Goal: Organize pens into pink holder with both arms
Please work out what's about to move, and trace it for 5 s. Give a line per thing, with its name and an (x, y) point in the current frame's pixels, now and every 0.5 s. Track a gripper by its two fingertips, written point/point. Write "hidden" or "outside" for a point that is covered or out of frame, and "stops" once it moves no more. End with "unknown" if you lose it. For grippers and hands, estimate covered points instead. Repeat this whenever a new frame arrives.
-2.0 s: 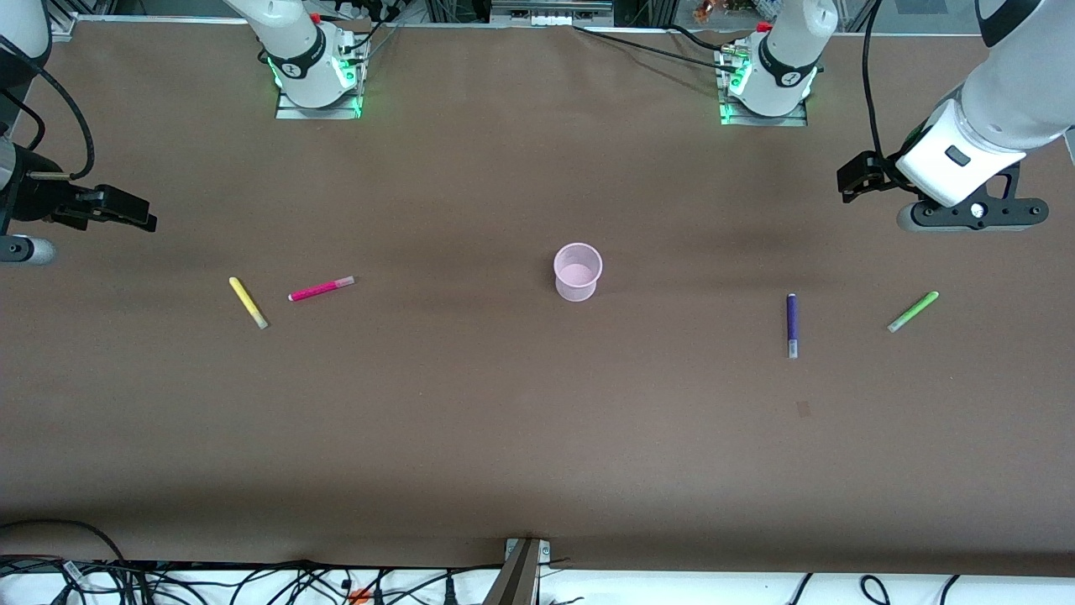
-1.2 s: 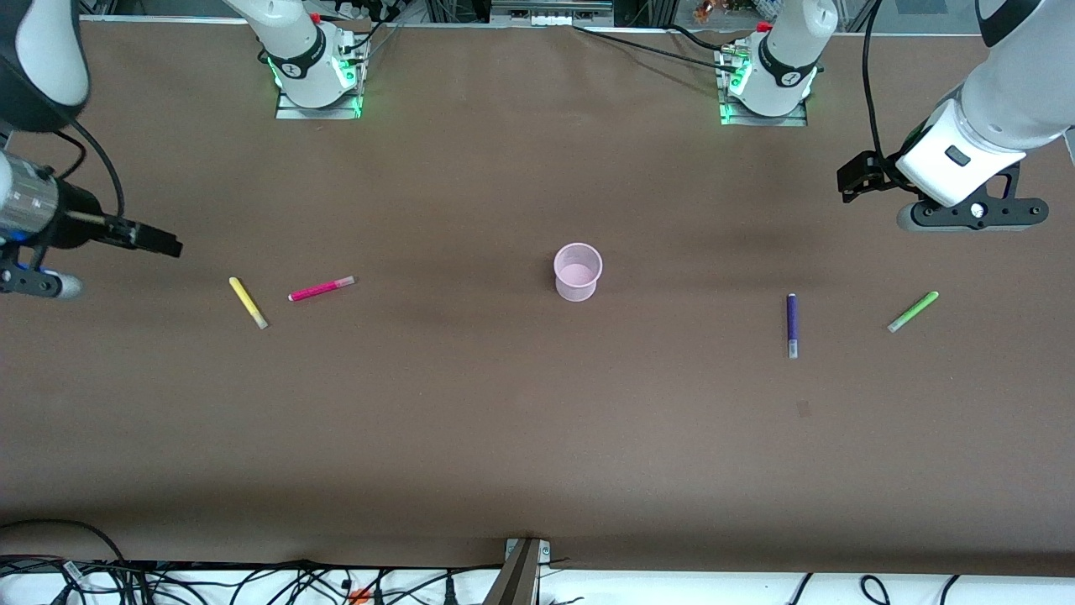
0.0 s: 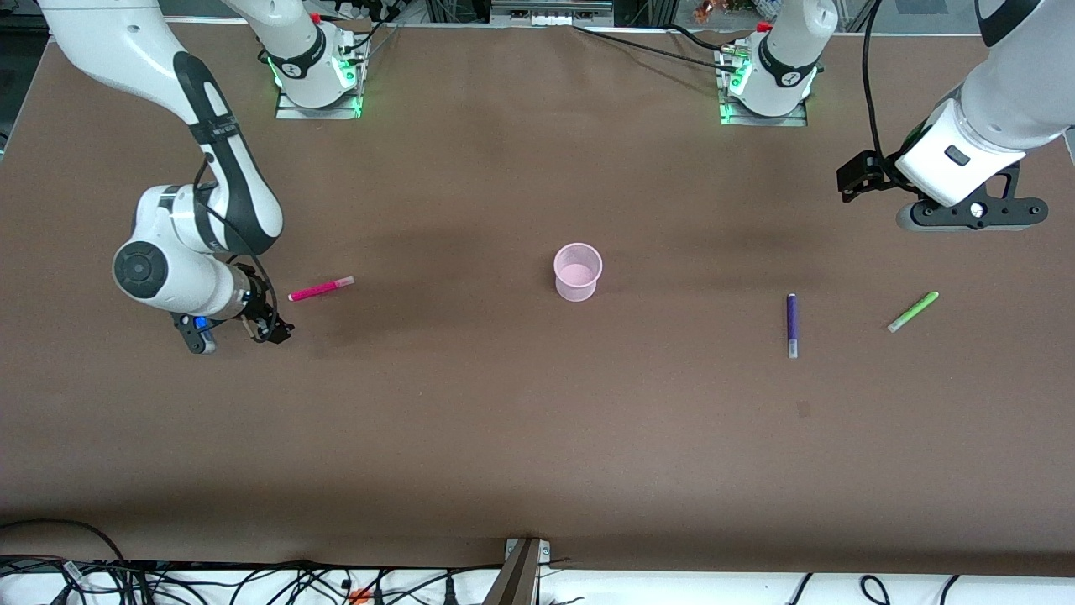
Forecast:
pink pen: (321, 289) (321, 289) (321, 289) (321, 289) (321, 289) (321, 289) (321, 288) (321, 286) (321, 284) (339, 280) (411, 274)
robot's left gripper: (847, 194)/(915, 193) (846, 194)/(915, 193) (846, 194)/(915, 193) (846, 194)/(915, 193) (845, 194)/(914, 193) (839, 203)/(906, 202) (831, 225)/(893, 222) (835, 230)/(894, 226) (809, 244)/(863, 241) (783, 262)/(832, 260) (767, 276)/(812, 275)
robot's right gripper: (267, 290)/(288, 328) (287, 282)/(301, 318) (299, 284)/(308, 309) (302, 284)/(309, 304) (304, 287)/(309, 298) (305, 287)/(309, 298) (305, 286)/(309, 297) (305, 285)/(309, 296) (306, 287)/(309, 294) (317, 284)/(320, 291) (388, 284)/(391, 292)

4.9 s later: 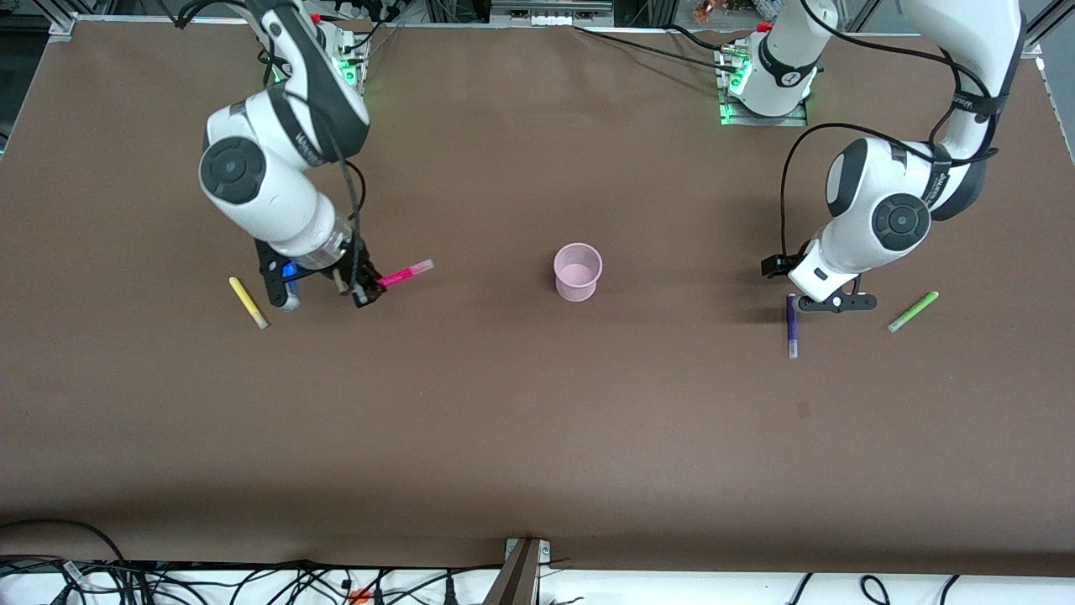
pink pen: (400, 276) (467, 266) (504, 268) (531, 266) (547, 275) (555, 266) (560, 256) (560, 253) (562, 251) (575, 273) (575, 276)
purple pen: (791, 326) (791, 326) (791, 326) (791, 326) (791, 326) (792, 323) (790, 318) (780, 311) (773, 304) (770, 303) (745, 291)
robot's left gripper: (769, 273)/(814, 272) (759, 287)/(802, 289) (771, 292)/(813, 297) (776, 301)/(807, 305) (782, 304)/(801, 307) (789, 305)/(797, 306) (785, 292)/(794, 293) (771, 286)/(780, 286) (764, 280)/(772, 279) (760, 281)/(767, 278) (733, 271)/(739, 266)
robot's right gripper: (379, 284)/(382, 292) (451, 273)/(456, 281) (494, 275)/(499, 282) (511, 270)/(516, 276) (530, 276)/(534, 281) (537, 265)/(542, 270) (546, 255)/(551, 259) (545, 252)/(549, 257) (548, 249)/(553, 253) (545, 242)/(561, 255) (540, 228)/(565, 254)

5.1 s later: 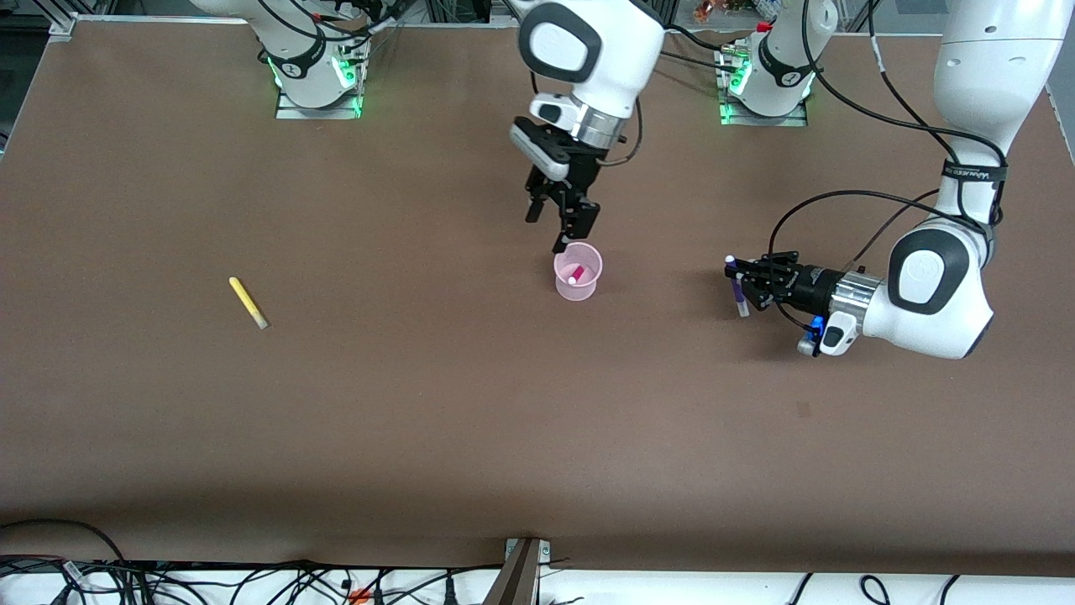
purple pen: (737, 287) (671, 272) (613, 262) (588, 257) (579, 254) stops
robot's left gripper: (724, 269)/(729, 263) (671, 265)/(674, 256) (595, 253)/(599, 244) (570, 254)/(574, 245) (561, 252)/(565, 243) (561, 262)/(569, 238) (599, 278)/(618, 232) (692, 270)/(721, 232) (779, 215)/(833, 196) (886, 192)/(953, 188) (906, 194)/(973, 189)
robot's right gripper: (527, 222)/(553, 252) (395, 218)/(430, 257) (192, 223)/(241, 252) (85, 233)/(135, 242) (130, 258)/(178, 263) (127, 266)/(177, 271) (115, 259)/(169, 263) (128, 261)/(179, 263) (117, 250)/(171, 253) (127, 240)/(184, 247) (128, 233)/(186, 241)

